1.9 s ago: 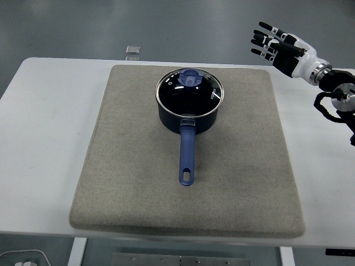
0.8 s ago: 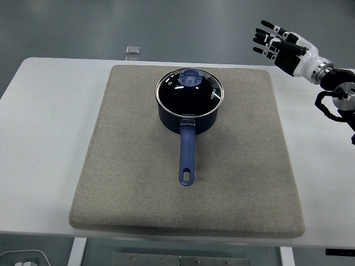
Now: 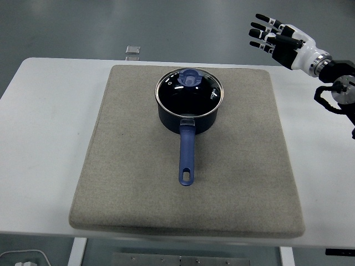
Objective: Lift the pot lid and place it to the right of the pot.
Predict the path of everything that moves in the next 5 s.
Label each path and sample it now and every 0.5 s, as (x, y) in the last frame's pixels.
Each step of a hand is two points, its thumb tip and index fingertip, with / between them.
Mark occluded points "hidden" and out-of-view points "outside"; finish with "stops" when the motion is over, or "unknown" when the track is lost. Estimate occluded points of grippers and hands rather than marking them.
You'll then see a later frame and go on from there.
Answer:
black and white robot hand: (250, 32)/(256, 16) (238, 24)/(242, 1) (213, 53)/(211, 21) (211, 72)/(195, 41) (198, 82)/(177, 48) (196, 90)/(170, 62) (200, 91)/(172, 66) (199, 89)/(175, 69) (196, 91)/(174, 73) (196, 91)/(176, 76) (196, 90)/(177, 77)

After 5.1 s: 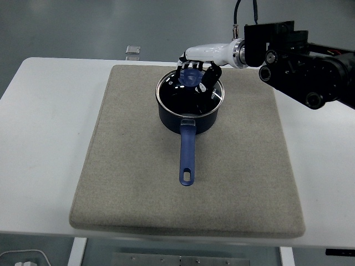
glass pot lid with blue knob: (190, 93) (189, 90) (190, 81) (219, 62) (262, 65) (263, 84) (256, 97) (253, 99) (251, 102) stops
black and white robot hand: (196, 90)/(177, 77) (196, 88)/(177, 73) (196, 79)/(177, 64) (225, 59)/(208, 44) (267, 62)/(253, 47) (267, 83)/(255, 68) (260, 96)/(248, 81) (256, 98)/(244, 80) (250, 97)/(237, 73) (236, 82)/(228, 54) (225, 57)/(223, 26)

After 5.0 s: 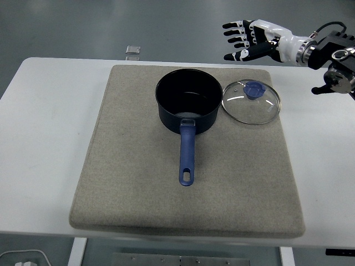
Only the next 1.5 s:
black and white robot hand: (225, 58)/(223, 26) (230, 38)/(233, 14) (241, 28)/(243, 16) (243, 30)/(246, 18)

